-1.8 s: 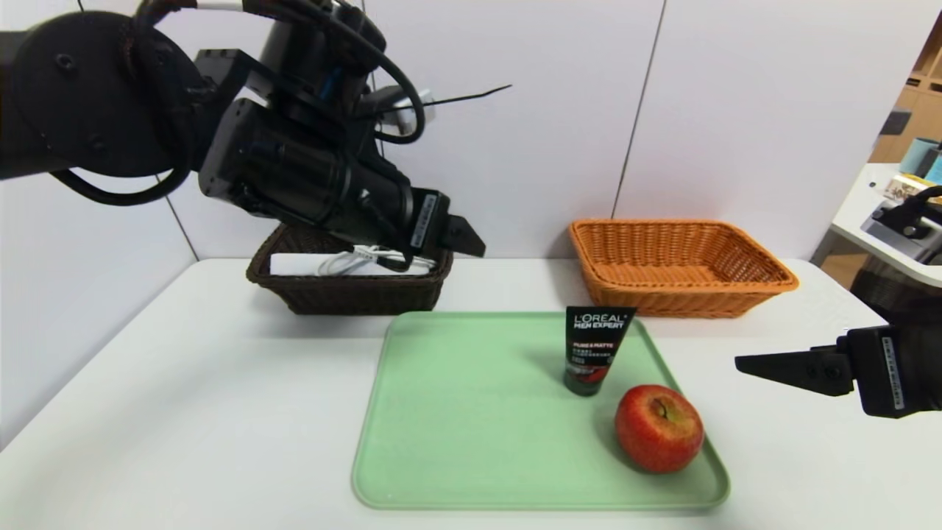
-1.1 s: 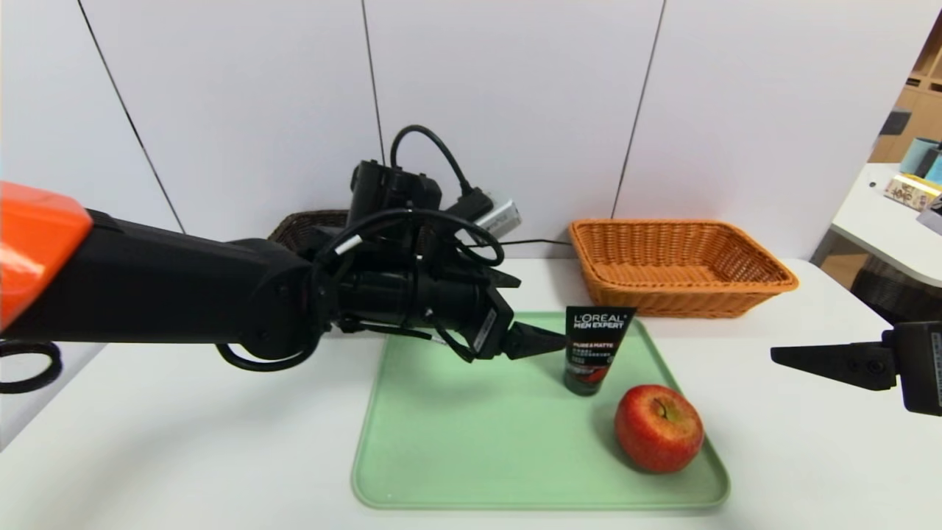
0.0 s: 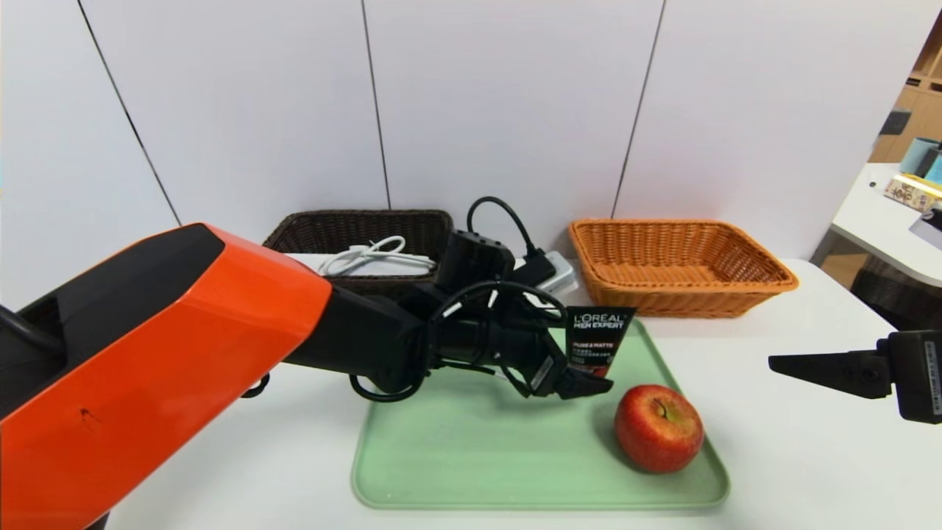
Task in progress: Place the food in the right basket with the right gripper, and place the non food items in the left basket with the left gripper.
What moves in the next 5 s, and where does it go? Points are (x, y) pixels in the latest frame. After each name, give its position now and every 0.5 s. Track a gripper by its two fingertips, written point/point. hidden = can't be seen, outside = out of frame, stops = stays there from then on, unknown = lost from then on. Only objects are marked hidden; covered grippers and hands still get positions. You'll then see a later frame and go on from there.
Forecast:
black L'Oreal face wash tube: (595, 347) (595, 347) (595, 347) (594, 347) (589, 335) (568, 287) (486, 202) (409, 172) (404, 191) (417, 209) (430, 227)
robot's left gripper: (568, 326)/(609, 380) (583, 325)/(626, 377) (588, 315)/(633, 365) (598, 326)/(620, 350) (605, 330)/(612, 338) (581, 281)/(590, 288) (507, 184)/(515, 189) (403, 161)/(410, 163) (412, 186)/(419, 189) (419, 197)/(426, 199) (417, 195)/(438, 202)

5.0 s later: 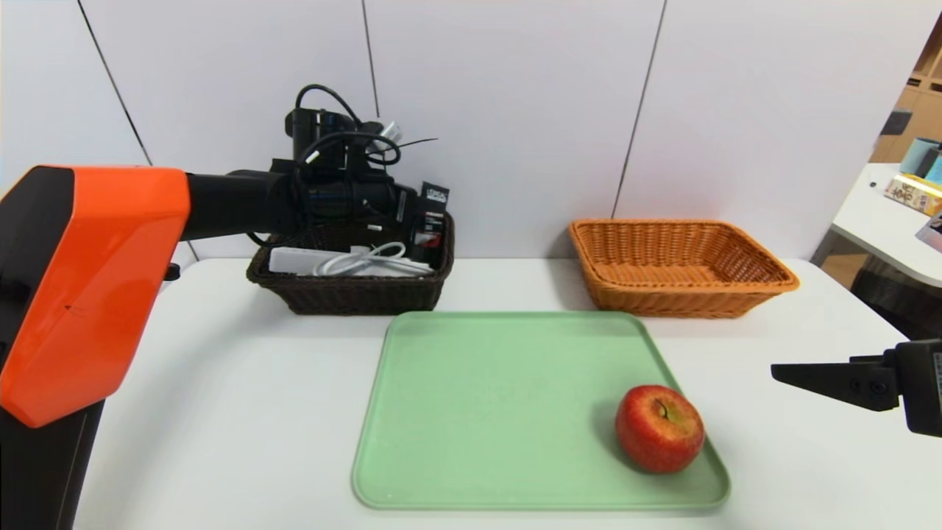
red apple: (659, 428) (659, 428) (659, 428) (659, 428) (659, 428) (659, 428) (659, 428) (659, 428) (659, 428) (662, 426) (658, 407)
robot's left gripper: (417, 195)/(438, 202) (405, 183)/(440, 192) (370, 169)/(415, 170) (355, 253)/(412, 256) (381, 338)/(447, 371) (414, 342)/(467, 407) (433, 325)/(486, 384) stops
robot's right gripper: (779, 376)/(852, 364) (780, 375)/(853, 363) (778, 370)/(850, 359) (720, 363)/(786, 344) (666, 368)/(731, 344) (647, 391)/(713, 364) (649, 407)/(717, 376) (635, 432)/(701, 398) (632, 443)/(697, 407) (639, 443)/(685, 417) (637, 429)/(682, 404)

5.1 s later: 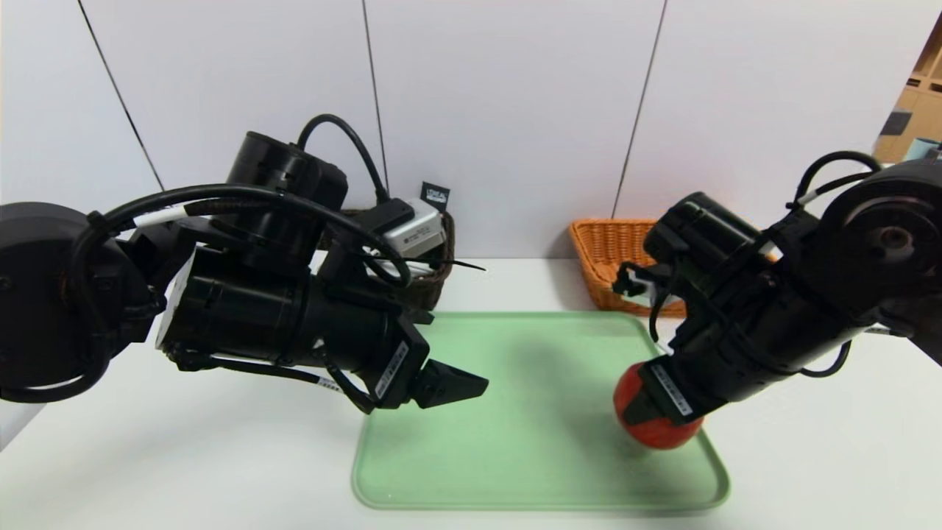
red apple: (658, 405) (667, 355) (676, 304) (687, 261) (707, 232) (712, 210) (695, 211) (681, 221) (676, 221) (676, 241) (680, 265)
robot's left gripper: (431, 322)/(484, 382) (434, 309)/(489, 368) (458, 263)/(516, 319) (465, 233)/(525, 286) (465, 231)/(525, 285) (469, 225)/(528, 282) (470, 231)/(529, 287) (471, 234)/(529, 290) (470, 234)/(528, 291) (470, 234)/(528, 290) (462, 226)/(523, 279)
robot's right gripper: (636, 422)/(682, 398) (637, 355)/(685, 335) (649, 308)/(700, 292) (660, 276)/(713, 263) (685, 240)/(741, 233) (688, 211)/(743, 209) (674, 210)/(725, 208) (665, 226)/(712, 225) (660, 225)/(706, 223) (654, 226)/(712, 224) (663, 222)/(730, 221)

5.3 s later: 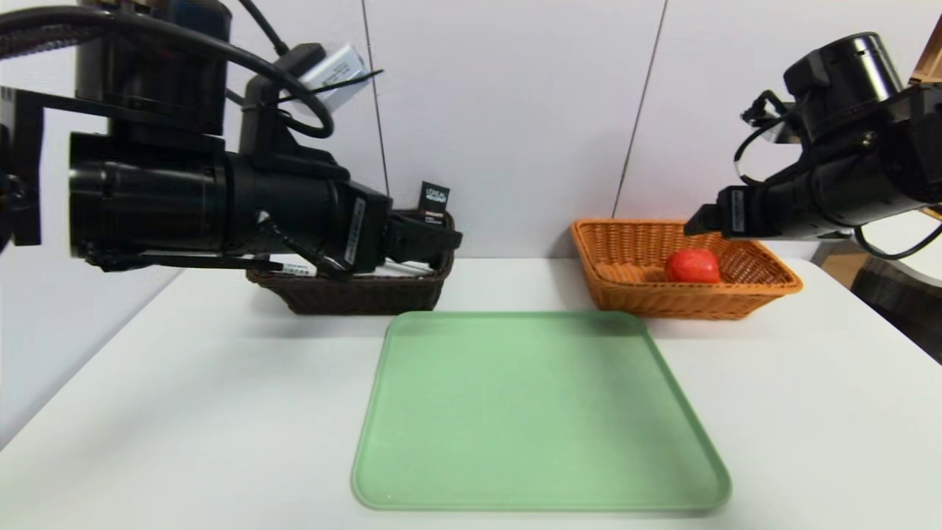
robot's left gripper: (399, 206)/(466, 238) (217, 185)/(301, 201) outside/(82, 303) outside outside outside outside outside outside outside outside
robot's right gripper: (690, 231)/(768, 231) (794, 269)/(898, 266) outside outside outside outside outside outside outside outside outside

